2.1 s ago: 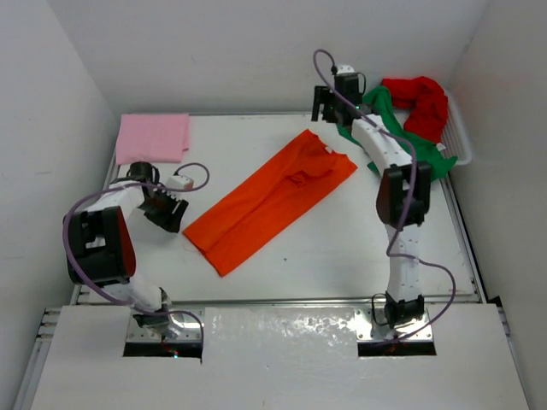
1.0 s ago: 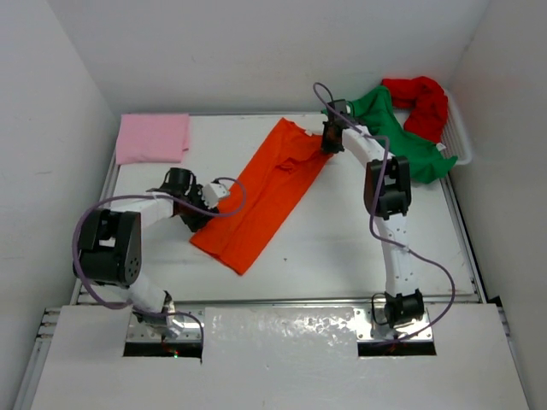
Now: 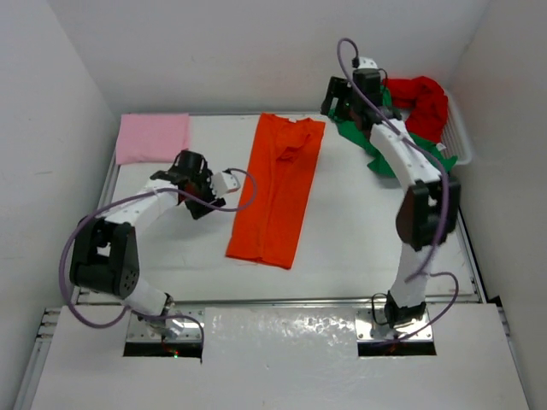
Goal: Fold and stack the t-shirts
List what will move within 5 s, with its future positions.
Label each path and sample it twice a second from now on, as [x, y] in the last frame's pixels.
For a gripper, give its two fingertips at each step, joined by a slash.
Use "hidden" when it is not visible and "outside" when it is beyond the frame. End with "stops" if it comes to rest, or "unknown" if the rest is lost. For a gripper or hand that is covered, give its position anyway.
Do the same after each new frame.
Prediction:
orange t-shirt: [277, 190] [277, 190] [277, 190] [278, 194] [280, 197] [283, 191] [282, 174] stops
robot's left gripper: [200, 197]/[206, 212] [220, 229]/[214, 238] [237, 244]/[227, 255] [237, 253]/[237, 253] [252, 268]/[252, 268] [257, 221]/[257, 221] [256, 166]/[256, 166] [255, 167]/[255, 167] [248, 160]/[254, 171] [230, 139]/[240, 149] [238, 168]/[246, 175]
robot's right gripper: [324, 104]/[346, 110] [307, 252]/[319, 253] [283, 251]/[296, 256] [285, 257]/[285, 257] [309, 266]/[309, 266] [308, 227]/[308, 227] [309, 175]/[309, 175] [309, 177]/[309, 177] [313, 169]/[314, 170] [326, 160]/[327, 160] [283, 190]/[283, 190]

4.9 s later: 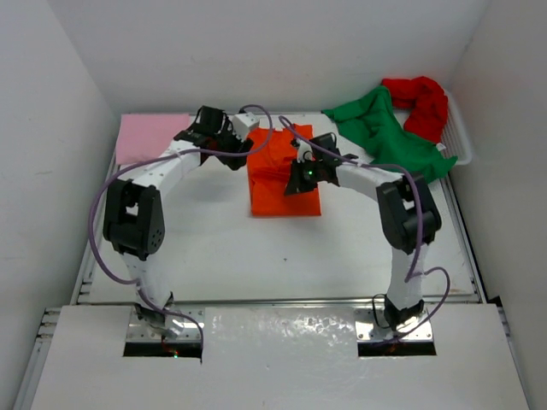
orange t-shirt: [283, 172] [283, 172] [283, 172] [283, 172] [283, 172] [281, 173] [279, 192] [275, 196] [272, 199] [269, 199] [268, 192]
robot's left gripper: [236, 154]/[244, 162] [247, 195]/[254, 201] [244, 195]/[251, 202] [264, 205]/[266, 224] [255, 202]/[253, 220] [255, 209]/[255, 209] [245, 229]/[245, 229] [236, 256]/[236, 256] [234, 222]/[234, 222] [237, 188]/[237, 188] [242, 171]/[242, 171]
robot's right gripper: [285, 192]/[285, 192] [280, 171]/[280, 171] [296, 151]/[296, 151] [318, 175]/[330, 177] [312, 208]/[325, 212] [313, 210]/[313, 210] [316, 233]/[316, 233] [311, 254]/[311, 254] [304, 213]/[304, 213] [301, 187]/[301, 187] [303, 175]/[303, 175]

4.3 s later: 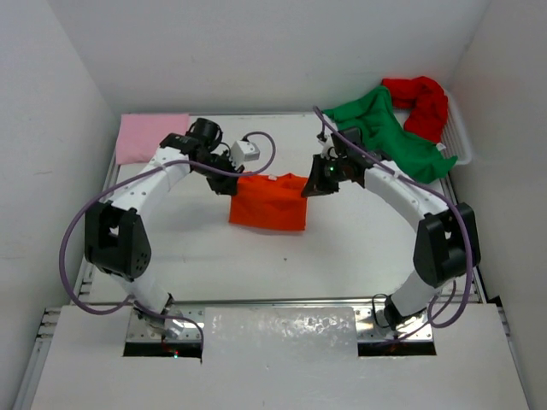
orange t-shirt: [269, 202] [268, 195] [267, 188] [265, 193] [263, 230] [262, 234] [263, 227] [266, 220] stops
robot's left gripper: [236, 194]/[236, 194] [241, 175]/[241, 175] [244, 155]/[244, 155] [230, 210]/[230, 210] [221, 236]/[221, 236] [226, 220]/[226, 220] [230, 204]/[230, 204] [229, 190]/[231, 191] [217, 175]/[226, 179] [233, 179]/[242, 183] [239, 188]/[242, 189]
robot's right gripper: [302, 193]/[302, 193] [302, 181]/[302, 181] [306, 167]/[306, 167] [302, 207]/[302, 207] [300, 228]/[300, 228] [299, 213]/[299, 213] [300, 201]/[300, 201] [298, 190]/[298, 190] [294, 160]/[304, 162] [301, 195]/[312, 195] [293, 193]/[300, 194]

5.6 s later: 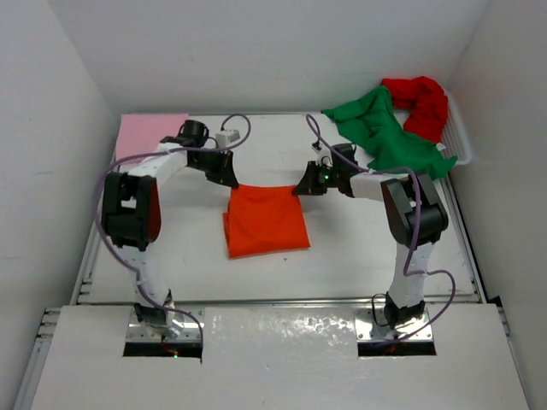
orange t-shirt: [266, 220] [256, 219] [249, 219] [247, 220] [245, 220] [244, 220] [242, 220] [215, 190] [197, 150] [182, 129] [164, 124]
robot's left gripper: [238, 186]/[238, 186] [226, 200]/[226, 200] [208, 195]/[210, 195] [185, 187]/[194, 188] [184, 214]/[206, 215] [202, 232]/[220, 225] [217, 235]/[217, 235] [187, 189]/[187, 189] [176, 141]/[176, 141] [163, 120]/[163, 120] [143, 115]/[143, 115]
robot's right gripper: [292, 191]/[292, 191] [280, 182]/[280, 182] [275, 185]/[278, 186] [280, 189]/[289, 188] [278, 214]/[289, 213] [274, 216]/[284, 217] [273, 218]/[283, 219] [286, 211]/[296, 211] [296, 207]/[307, 207] stops

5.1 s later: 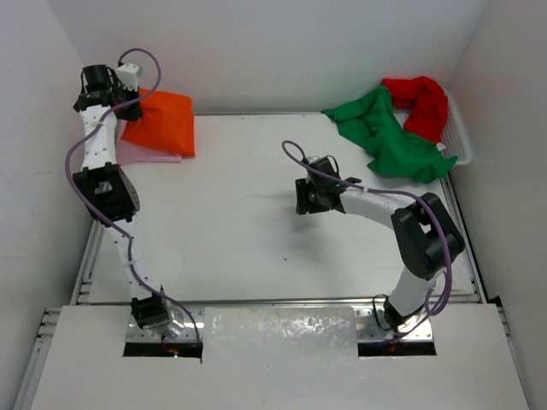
orange t-shirt: [162, 123] [157, 128] [154, 132] [153, 132] [152, 132] [152, 132] [151, 132] stops
robot's left gripper: [139, 114]/[139, 114] [138, 127]/[138, 127] [111, 124]/[122, 126] [104, 124]/[118, 126] [121, 100]/[122, 100] [125, 130]/[126, 130] [113, 131]/[117, 131] [101, 137]/[113, 136] [122, 103]/[136, 106] [148, 148]/[160, 149] [151, 155]/[163, 156]
robot's right gripper: [297, 209]/[308, 209] [296, 209]/[307, 209] [296, 210]/[307, 209] [295, 208]/[306, 207] [295, 204]/[306, 203] [297, 204]/[308, 203] [296, 199]/[308, 198] [327, 144]/[345, 146] [424, 107]/[430, 110] [418, 111]/[433, 120] [414, 118]/[425, 126]

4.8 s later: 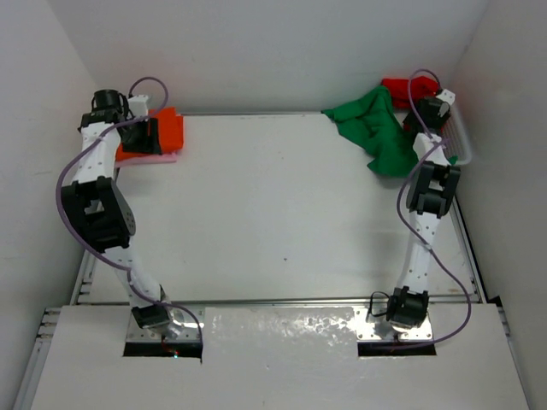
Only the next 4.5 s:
red t-shirt: [421, 106] [419, 105] [420, 97] [433, 74] [445, 52] [349, 114] [256, 180] [254, 182] stops
robot's left gripper: [148, 152]/[161, 153] [154, 156]/[166, 159] [156, 158]/[168, 161] [158, 156]/[170, 160] [160, 153]/[172, 157] [161, 142]/[173, 146] [161, 148]/[174, 152] [176, 185]/[186, 188] [168, 188]/[179, 190] [168, 188]/[179, 190]
robot's right gripper: [415, 115]/[428, 125] [421, 121]/[421, 121] [444, 85]/[444, 85] [450, 68]/[450, 68] outside [332, 18]/[332, 18] [274, 130]/[297, 134] [270, 201]/[282, 192] [237, 232]/[252, 217] [238, 220]/[238, 220]

